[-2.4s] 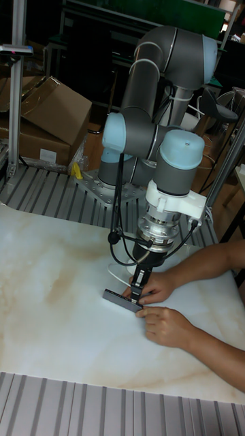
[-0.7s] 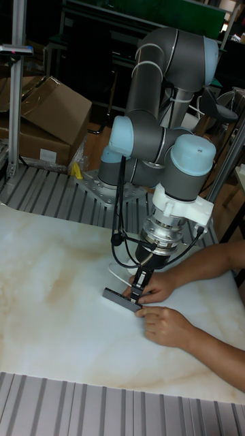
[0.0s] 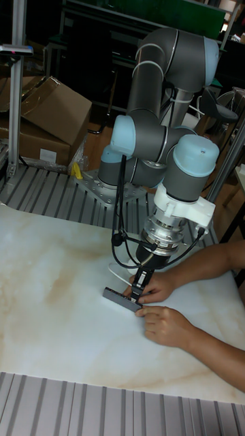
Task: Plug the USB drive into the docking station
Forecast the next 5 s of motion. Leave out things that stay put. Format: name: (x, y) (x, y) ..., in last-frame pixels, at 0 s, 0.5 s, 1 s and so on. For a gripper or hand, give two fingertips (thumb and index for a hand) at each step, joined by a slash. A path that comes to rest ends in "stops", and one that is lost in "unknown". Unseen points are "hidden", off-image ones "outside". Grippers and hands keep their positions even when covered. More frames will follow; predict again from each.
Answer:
white USB charger cable: (129, 276) (128, 276) (128, 276) (129, 273) (129, 270) (134, 266) (147, 267) (153, 270) (160, 272) (167, 269) (172, 268)
black robot gripper: (134, 299)/(136, 296) (134, 299)/(135, 296) (134, 299)/(135, 296) (134, 294)/(136, 291) (135, 289)/(136, 286) (140, 277)/(142, 275) (166, 277)/(168, 274) (187, 278)/(189, 275) (201, 278)/(203, 275) (204, 278)/(206, 275) (206, 277)/(208, 274)
hand on the left: (139, 301)/(128, 298) (139, 301)/(128, 298) (139, 301)/(128, 298) (138, 301)/(128, 298) (138, 300)/(128, 297) (139, 300)/(129, 297) (139, 300)/(129, 297) (140, 300)/(129, 297) (140, 300)/(131, 296) (140, 301)/(134, 294) (140, 302)/(136, 293)
hand on the right: (143, 307)/(136, 314) (143, 307)/(135, 314) (143, 307)/(135, 314) (143, 307)/(135, 314) (143, 306)/(136, 313) (143, 306)/(136, 313) (143, 305)/(136, 312) (143, 306)/(136, 313) (145, 307)/(138, 312) (148, 307)/(142, 311) (150, 308)/(145, 310)

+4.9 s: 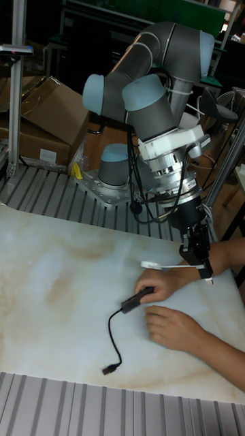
white USB charger cable: (172, 268) (161, 269) (146, 270) (139, 271) (132, 272) (129, 274) (128, 276) (127, 278) stops
grey USB hub with black cable: (136, 302) (132, 304) (127, 308) (125, 308) (124, 307) stops
black robot gripper: (206, 277)/(208, 274) (188, 278)/(190, 275) (165, 279)/(167, 276) (152, 281)/(154, 279) (139, 285)/(141, 282) (135, 290)/(137, 287) (134, 294)/(136, 291) (133, 297)/(135, 294) (133, 299)/(134, 295) stops
hand on the left: (140, 302)/(136, 293) (152, 307)/(148, 301) (167, 313)/(163, 311) (169, 315)/(164, 313) (167, 315)/(161, 314) stops
hand on the right: (150, 308)/(145, 310) (149, 310)/(141, 315) (147, 313)/(135, 321) (145, 313)/(135, 322) (143, 311)/(136, 320) (143, 310)/(137, 320) stops

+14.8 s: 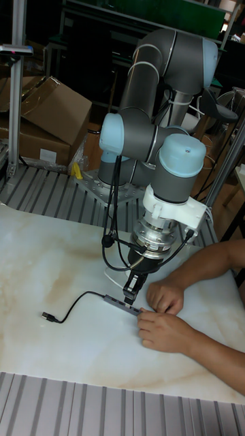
white USB charger cable: (125, 280) (126, 279) (126, 278) (126, 277) (126, 275) (127, 275) (129, 274) (130, 272) (129, 275) (127, 277) (126, 279)
black robot gripper: (128, 304)/(130, 301) (130, 301)/(132, 298) (131, 299)/(132, 295) (129, 296)/(131, 293) (127, 293)/(129, 290) (129, 293)/(131, 290) (132, 291)/(134, 288) (135, 289)/(137, 286) (133, 294)/(135, 290) (131, 298)/(133, 295) (129, 300)/(131, 297)

